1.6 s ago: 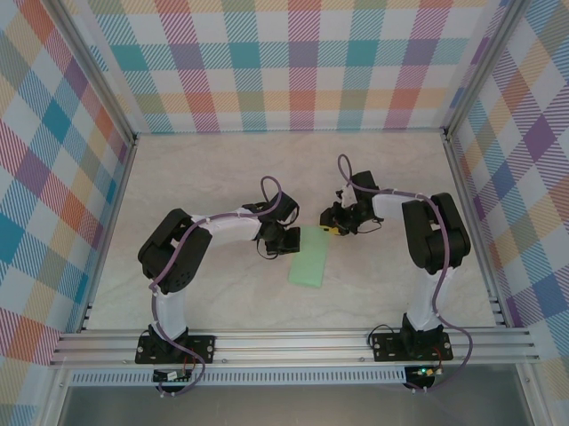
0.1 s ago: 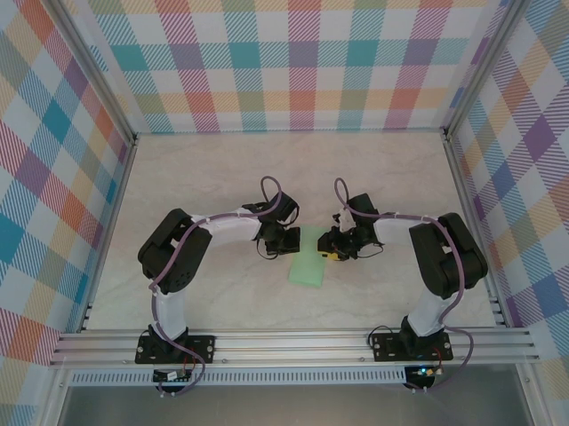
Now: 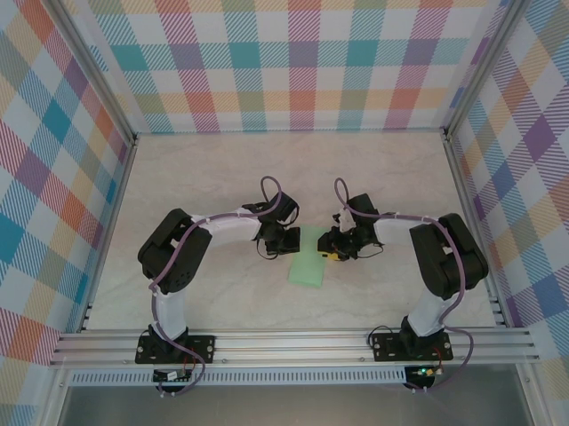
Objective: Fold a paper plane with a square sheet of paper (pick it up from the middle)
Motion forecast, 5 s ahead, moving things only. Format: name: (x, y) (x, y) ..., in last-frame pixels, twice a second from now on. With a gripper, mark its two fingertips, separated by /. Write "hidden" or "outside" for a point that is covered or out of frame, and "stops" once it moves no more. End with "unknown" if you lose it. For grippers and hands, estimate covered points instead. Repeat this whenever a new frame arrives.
robot's right gripper: (317, 252)/(323, 255) (312, 264)/(318, 267) (312, 262)/(318, 265) (312, 273)/(319, 276) (311, 280)/(318, 283) (311, 278)/(317, 280) (313, 281)/(320, 283) (311, 278)/(317, 281) (312, 279)/(318, 282) (312, 282)/(318, 285) (308, 242)/(315, 245)

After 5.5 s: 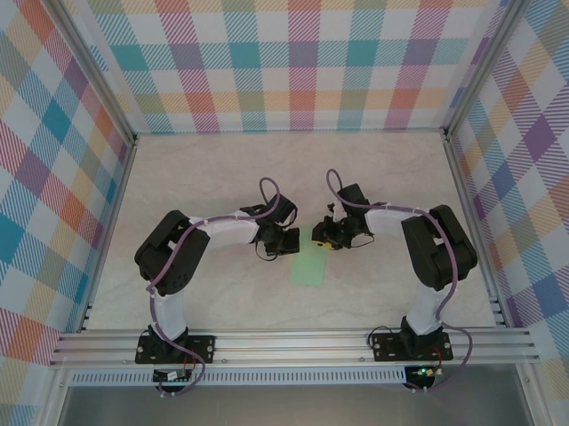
robot's left gripper: (296, 252)/(296, 252) (295, 252)/(296, 252) (295, 252)/(295, 252) (295, 252)/(295, 252) (290, 254)/(291, 254) (270, 251)/(276, 249) (264, 251)/(271, 249) (264, 250)/(271, 248) (253, 246)/(259, 243) stops
robot's right gripper: (312, 241)/(319, 244) (314, 229)/(320, 232) (315, 226)/(321, 230) (317, 225)/(322, 229) (321, 221)/(329, 225) (319, 247)/(330, 250) (313, 255)/(324, 257) (310, 250)/(322, 251) (305, 273)/(319, 261) (307, 291)/(310, 274) (304, 291)/(305, 274)

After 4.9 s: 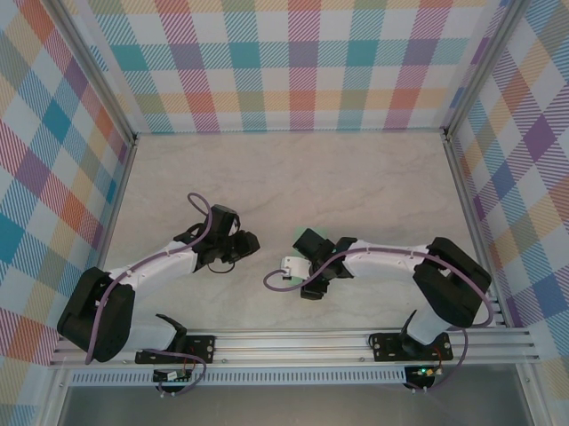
robot's left gripper: (250, 249)/(257, 245) (250, 249)/(257, 245) (251, 249)/(258, 245) (253, 249)/(259, 245) (253, 249)/(259, 245) (253, 249)/(260, 246) (261, 250)/(268, 247) (284, 241)/(292, 239) (300, 236)/(307, 233) (312, 246)/(317, 244) (309, 246)/(315, 245)
robot's right gripper: (305, 292)/(306, 275) (303, 285)/(304, 271) (302, 278)/(303, 267) (298, 282)/(299, 272) (292, 279)/(293, 273) (296, 276)/(296, 276) (301, 274)/(301, 274) (309, 270)/(309, 270) (307, 265)/(307, 264) (312, 266)/(312, 266) (320, 265)/(321, 264)

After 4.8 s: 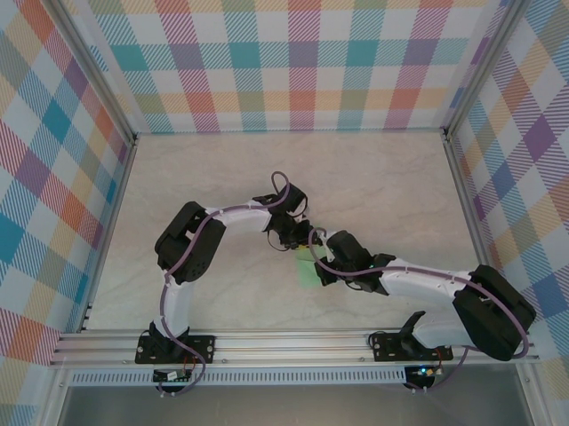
robot's left gripper: (310, 247)/(316, 245) (305, 243)/(311, 242) (296, 244)/(303, 243) (299, 254)/(305, 253) (302, 261)/(308, 260) (308, 261)/(314, 260) stops

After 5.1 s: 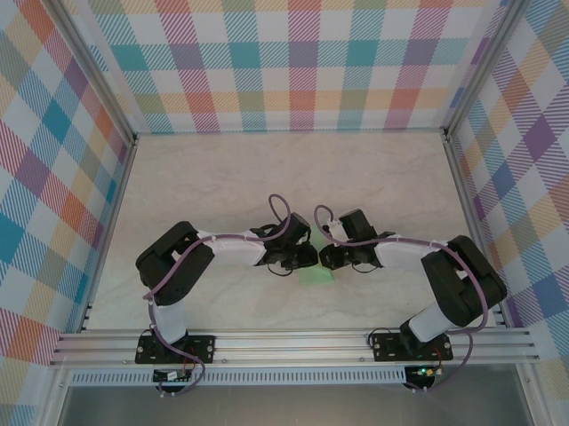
robot's left gripper: (310, 262)/(315, 261) (310, 262)/(315, 261) (310, 262)/(315, 261) (310, 262)/(315, 262) (310, 263)/(315, 262) (310, 263)/(315, 262) (310, 263)/(315, 262) (310, 262)/(316, 261) (309, 250)/(316, 249) (303, 251)/(311, 249) (304, 256)/(311, 254)
robot's right gripper: (320, 259)/(323, 258) (324, 253)/(328, 252) (321, 270)/(322, 270) (321, 272)/(323, 273) (323, 275)/(325, 275) (323, 269)/(329, 270) (323, 271)/(330, 272) (326, 272)/(326, 272) (320, 270)/(320, 270) stops

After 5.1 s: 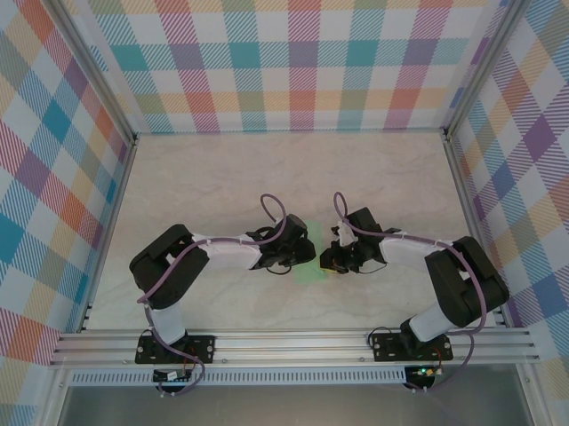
robot's left gripper: (305, 255)/(312, 253) (306, 257)/(312, 255) (306, 257)/(312, 255) (306, 257)/(312, 255) (306, 257)/(312, 255) (306, 256)/(312, 254) (305, 255)/(312, 254) (304, 254)/(311, 252) (294, 251)/(301, 249) stops
robot's right gripper: (319, 267)/(321, 268) (322, 270)/(330, 271) (318, 270)/(328, 271) (319, 271)/(328, 271) (324, 271)/(328, 271) (323, 267)/(331, 267) (318, 272)/(322, 272) (314, 269)/(323, 269) (312, 264)/(313, 264) (308, 259)/(308, 259) (311, 265)/(319, 264)

